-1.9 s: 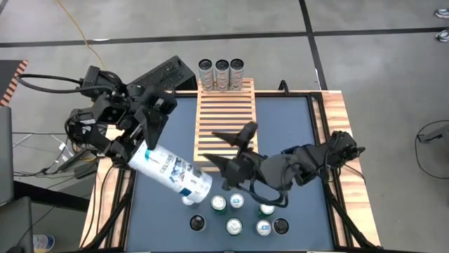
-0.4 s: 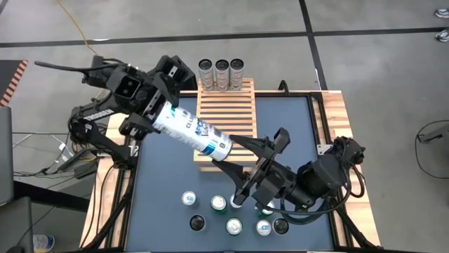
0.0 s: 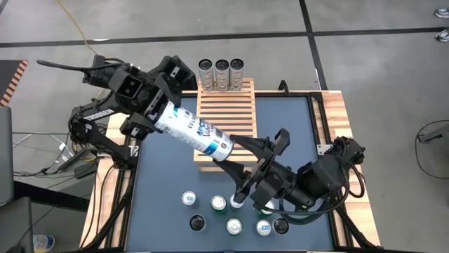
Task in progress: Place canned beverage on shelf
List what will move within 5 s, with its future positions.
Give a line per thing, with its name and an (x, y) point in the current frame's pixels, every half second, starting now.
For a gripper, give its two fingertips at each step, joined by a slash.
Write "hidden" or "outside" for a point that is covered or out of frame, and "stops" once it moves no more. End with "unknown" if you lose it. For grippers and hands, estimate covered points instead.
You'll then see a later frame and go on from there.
white Celsius can: (194, 131) (196, 130) (199, 127) (198, 129) (199, 129) (200, 129) (202, 128) (204, 126) (206, 123) (206, 122) (210, 112)
robot's left gripper: (170, 106)/(152, 128) (173, 104)/(155, 126) (176, 101)/(158, 124) (177, 104)/(158, 126) (178, 104)/(160, 127) (180, 103)/(161, 125) (184, 99)/(166, 121) (186, 96)/(167, 119) (187, 96)/(169, 118) (187, 96)/(169, 118) (200, 76)/(183, 101)
robot's right gripper: (218, 154)/(231, 135) (217, 151)/(229, 132) (214, 147)/(226, 129) (212, 140)/(225, 122) (216, 145)/(229, 128) (217, 143)/(229, 127) (217, 146)/(231, 127) (220, 146)/(239, 125) (219, 139)/(235, 121) (221, 137)/(232, 124) (223, 134)/(234, 121)

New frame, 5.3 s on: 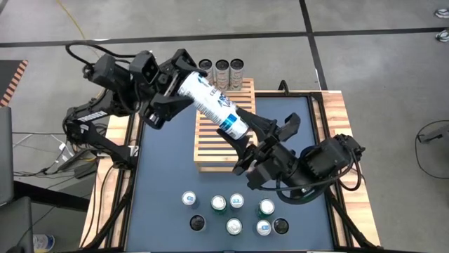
white Celsius can: (213, 105) (219, 96) (217, 96) (214, 95) (214, 92) (217, 83) (220, 63) (220, 45) (216, 53) (213, 55) (213, 51)
robot's left gripper: (207, 72)/(192, 95) (211, 65)/(201, 85) (214, 70)/(205, 90) (205, 71)/(197, 91) (198, 70)/(189, 89) (196, 70)/(188, 88) (194, 57)/(190, 68) (204, 45)/(204, 46) (213, 42)/(210, 40) stops
robot's right gripper: (226, 125)/(237, 114) (230, 117)/(240, 106) (229, 115)/(239, 104) (228, 112)/(238, 101) (229, 108)/(240, 97) (229, 104)/(240, 93) (230, 76)/(237, 66) (229, 65)/(234, 55) (224, 72)/(228, 63) (222, 74)/(227, 64) (220, 81)/(227, 67)

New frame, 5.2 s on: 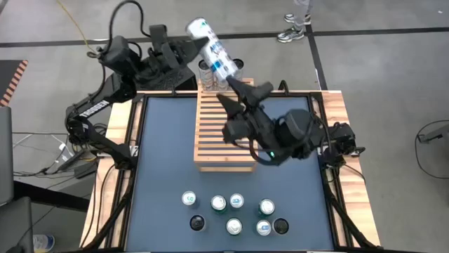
white Celsius can: (213, 50) (206, 83) (200, 117) (194, 150) (196, 160) (198, 169) (198, 170) (203, 162) (210, 151) (212, 149) (212, 147)
robot's left gripper: (208, 36)/(205, 36) (207, 61)/(198, 71) (204, 110)/(189, 122) (206, 141)/(191, 153) (210, 156)/(196, 168) (213, 166)/(199, 175) (214, 164)/(202, 174) (217, 149)/(211, 163) (219, 144)/(214, 159) stops
robot's right gripper: (221, 90)/(228, 75) (251, 88)/(269, 68) (260, 107)/(264, 83) (222, 148)/(220, 126) (242, 175)/(231, 152) (230, 179)/(220, 159) (226, 179)/(216, 160) (225, 158)/(223, 138) (225, 152)/(227, 134) (220, 154)/(223, 137) (221, 152)/(223, 136)

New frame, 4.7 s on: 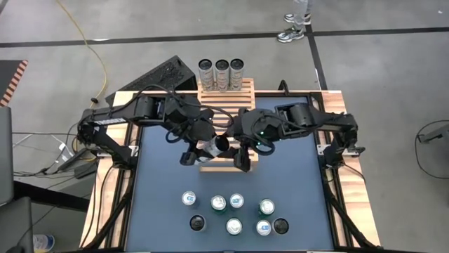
white Celsius can: (213, 148) (212, 147) (212, 147) (213, 149) (215, 148) (216, 147) (216, 147) (215, 146) (214, 145) (223, 119) (232, 93)
robot's left gripper: (220, 142)/(215, 157) (219, 140)/(215, 155) (219, 140)/(215, 155) (221, 142)/(216, 157) (222, 140)/(217, 156) (223, 140)/(218, 156) (223, 140)/(218, 156) (222, 138)/(217, 155) (214, 130)/(212, 149) (190, 124)/(191, 142) (185, 125)/(188, 143)
robot's right gripper: (219, 151)/(222, 135) (223, 152)/(224, 135) (226, 151)/(227, 134) (223, 153)/(222, 136) (223, 153)/(221, 135) (223, 153)/(221, 136) (221, 152)/(219, 135) (221, 149)/(220, 139) (221, 148)/(220, 138) (220, 125)/(222, 116) (236, 94)/(241, 87)

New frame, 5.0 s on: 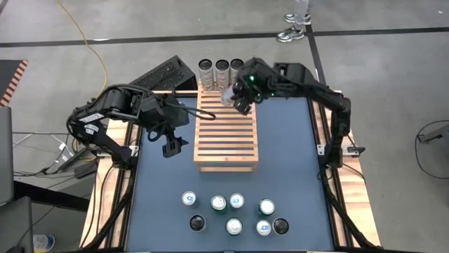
white Celsius can: (232, 93) (236, 91) (240, 89) stops
robot's left gripper: (185, 125)/(188, 143) (188, 119)/(192, 136) (188, 112)/(194, 128) (188, 107)/(194, 123) (189, 106)/(196, 122) (189, 106)/(196, 122) (189, 104)/(196, 119) (197, 100)/(204, 115) (195, 86)/(203, 101) (196, 79)/(204, 94) (194, 74)/(202, 88)
robot's right gripper: (236, 94)/(241, 87) (246, 88)/(251, 82) (244, 88)/(248, 82) (244, 91)/(249, 83) (241, 89)/(248, 78) (242, 87)/(249, 75) (245, 84)/(253, 72) (254, 84)/(258, 76) (254, 82)/(255, 79) (250, 85)/(251, 84) (248, 83)/(249, 83)

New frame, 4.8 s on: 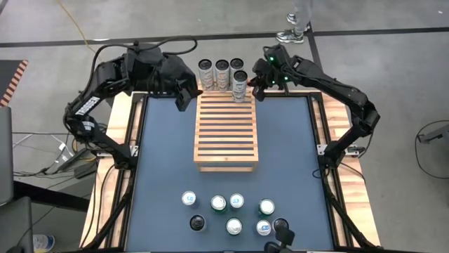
robot's left gripper: (195, 76)/(203, 90) (194, 74)/(202, 88) (194, 74)/(202, 88) (194, 103)/(196, 118) (188, 132)/(189, 148) (193, 161)/(196, 178) (184, 178)/(186, 198) (193, 205)/(194, 226) (197, 206)/(199, 225) (207, 219)/(207, 238) (201, 216)/(202, 236)
robot's right gripper: (249, 83)/(250, 83) (247, 83)/(247, 83) (246, 82)/(246, 81) (257, 65)/(258, 65) (272, 69)/(276, 62) (270, 75)/(275, 65) (269, 80)/(274, 71) (266, 83)/(271, 73) (266, 89)/(271, 80) stops

